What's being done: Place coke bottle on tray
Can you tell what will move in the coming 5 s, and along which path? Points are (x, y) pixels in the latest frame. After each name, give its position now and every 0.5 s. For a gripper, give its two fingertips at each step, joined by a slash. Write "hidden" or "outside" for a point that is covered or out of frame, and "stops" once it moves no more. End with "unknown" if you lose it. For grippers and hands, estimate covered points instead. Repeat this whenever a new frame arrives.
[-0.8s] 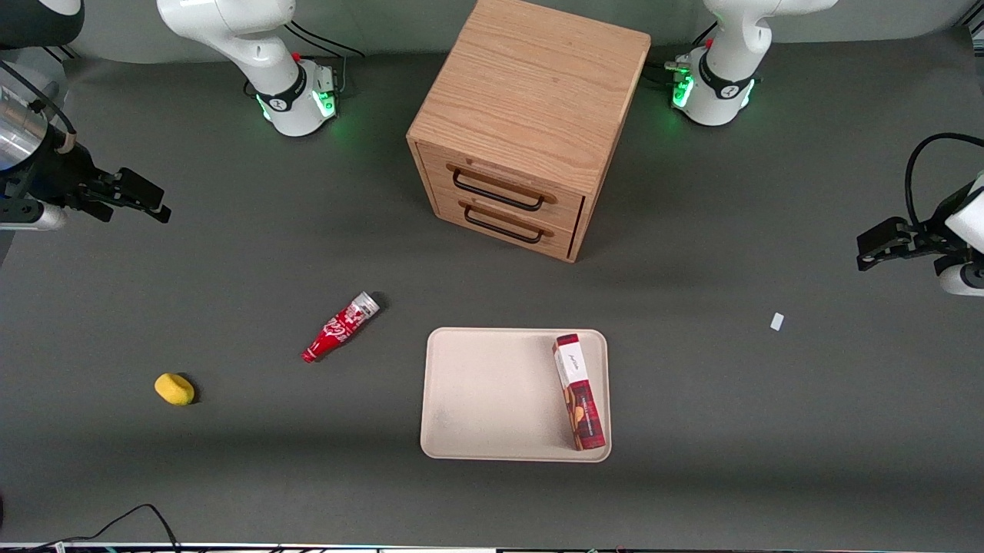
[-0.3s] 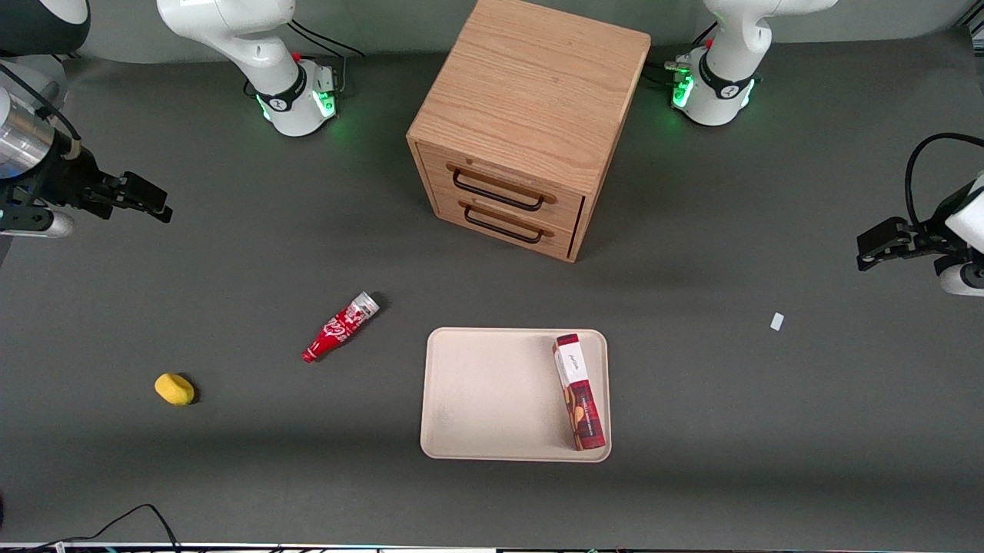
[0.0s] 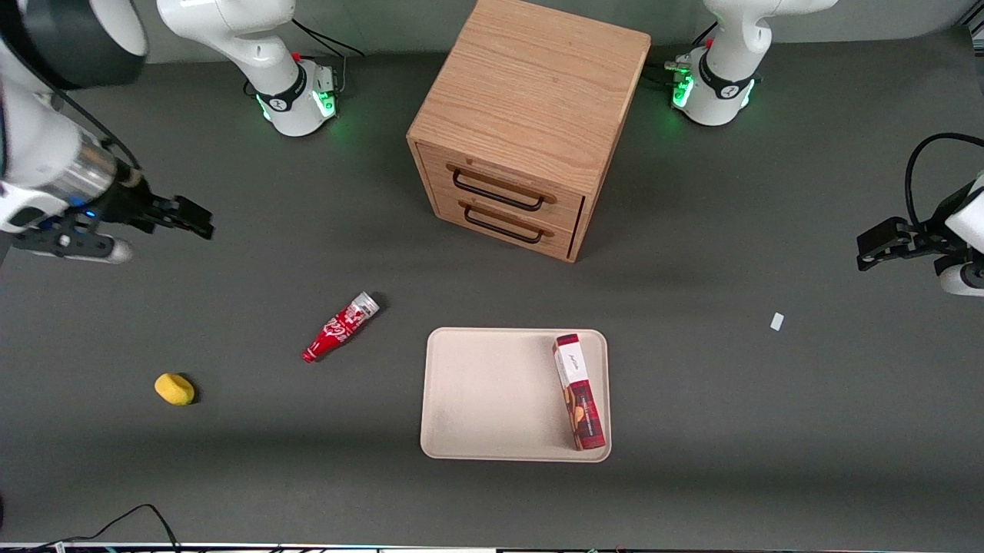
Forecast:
red coke bottle: (341, 326) (341, 326) (341, 326) (341, 326) (341, 326) (340, 333) (363, 354) (387, 375) (410, 396) (434, 395) (441, 396)
gripper: (158, 229)/(211, 235) (254, 269)/(294, 292) (303, 299)/(333, 325) (325, 313)/(350, 339) (337, 322)/(351, 337) (334, 328)/(349, 344) (296, 334)/(318, 348) (334, 363)/(363, 364) (397, 403)/(424, 399) (426, 395)/(450, 393) (431, 398)/(456, 397)

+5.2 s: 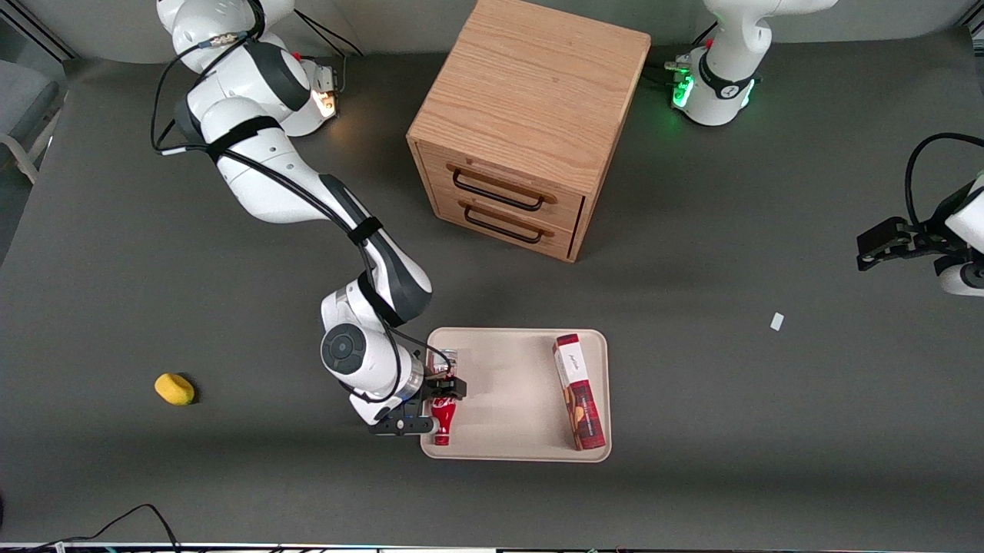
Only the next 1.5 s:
red coke bottle: (444, 396) (455, 396) (466, 396) (477, 396)
gripper: (426, 398)/(460, 396) (424, 402)/(463, 400) (358, 398)/(404, 398) (196, 351)/(245, 354)

